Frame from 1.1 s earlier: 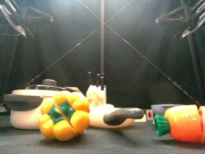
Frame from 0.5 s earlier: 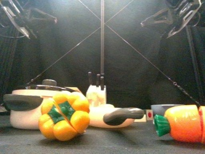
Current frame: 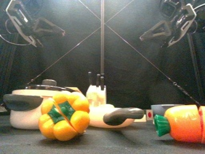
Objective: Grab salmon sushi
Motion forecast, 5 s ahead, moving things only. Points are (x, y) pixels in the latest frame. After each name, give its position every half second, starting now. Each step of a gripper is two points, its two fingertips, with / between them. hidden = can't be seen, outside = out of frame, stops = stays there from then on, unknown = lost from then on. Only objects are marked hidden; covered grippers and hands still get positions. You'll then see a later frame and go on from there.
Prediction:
robot's right gripper: (143, 35)/(143, 36) (145, 42)/(145, 43) (143, 46)/(143, 47) (142, 49)/(142, 50) (142, 50)/(142, 50) (141, 52)/(140, 52) (138, 64)/(138, 64) (136, 69)/(136, 69) (138, 81)/(136, 86) (135, 94)/(132, 96) (135, 111)/(130, 108)

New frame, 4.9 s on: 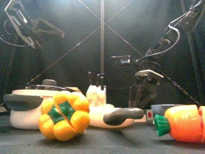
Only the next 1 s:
robot's right gripper: (134, 107)/(129, 105) (136, 119)/(130, 115) (136, 119)/(131, 116)

